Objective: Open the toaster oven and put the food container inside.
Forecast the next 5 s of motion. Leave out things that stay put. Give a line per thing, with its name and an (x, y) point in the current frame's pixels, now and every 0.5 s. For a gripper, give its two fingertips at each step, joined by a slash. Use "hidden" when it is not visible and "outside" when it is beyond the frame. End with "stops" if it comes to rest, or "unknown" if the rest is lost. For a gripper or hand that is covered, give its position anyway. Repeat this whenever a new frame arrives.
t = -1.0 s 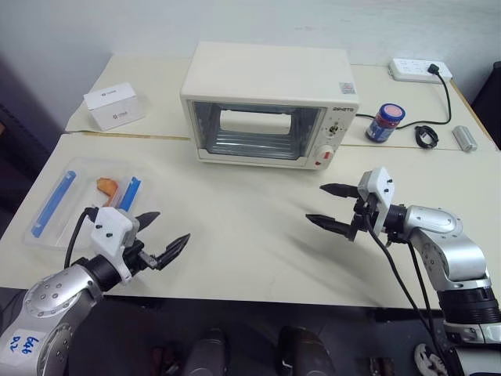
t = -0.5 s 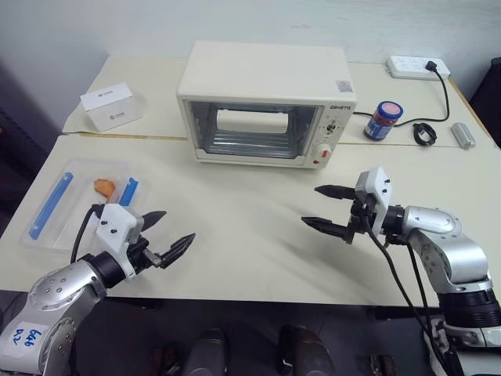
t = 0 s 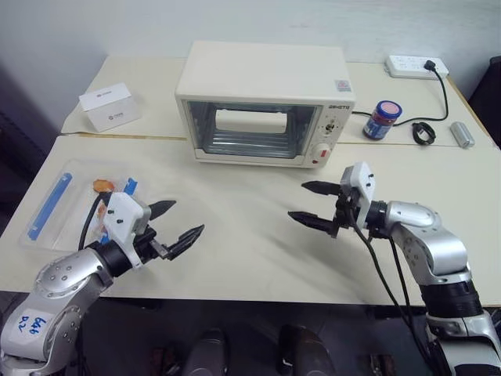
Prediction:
toaster oven glass door with white handle: (250, 132) (247, 132) (244, 135) (242, 156) (243, 161) (248, 184) (244, 190) stops
left gripper: (176, 201)/(205, 225) (164, 166)/(195, 195) (153, 137)/(186, 171) (163, 99)/(179, 116) (199, 138)/(202, 142) (217, 185)/(219, 189) (219, 200)/(222, 204) (90, 185)/(133, 183) (33, 239)/(43, 258) (52, 239)/(58, 252) (46, 241)/(53, 250)
right gripper: (301, 185)/(287, 213) (282, 154)/(269, 183) (266, 136)/(254, 165) (265, 170)/(250, 201) (265, 173)/(250, 204) (325, 206)/(312, 241) (322, 183)/(312, 225) (282, 182)/(291, 226) (269, 178)/(283, 220) (276, 183)/(285, 226) (292, 181)/(297, 223)

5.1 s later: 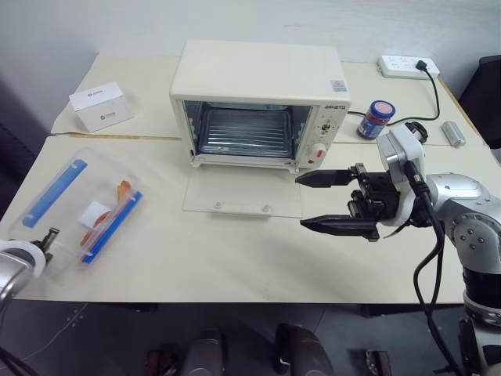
toaster oven glass door with white handle: (244, 190) (244, 190) (244, 190) (244, 190) (244, 190) (244, 190) (244, 190) (244, 190) (243, 189) (239, 176) (239, 129)
clear food container with blue clips: (78, 211) (130, 175) (233, 176) (245, 171) (247, 173) (247, 164) (245, 138) (243, 127) stops
left gripper: (45, 241)/(52, 250) (89, 179)/(91, 183) (191, 159)/(193, 164) (203, 169)/(205, 176) (201, 193)/(202, 197) (209, 196)/(210, 200) (216, 166)/(217, 169) (192, 148)/(197, 159) (166, 137)/(181, 174) (158, 129)/(176, 168) (139, 125)/(160, 164)
right gripper: (295, 180)/(300, 222) (303, 189)/(305, 229) (313, 189)/(309, 227) (309, 202)/(304, 230) (296, 221)/(295, 232) (277, 212)/(277, 215) (267, 175)/(267, 178) (281, 188)/(280, 191) (292, 226)/(292, 229) (297, 195)/(296, 201) (361, 144)/(354, 162)

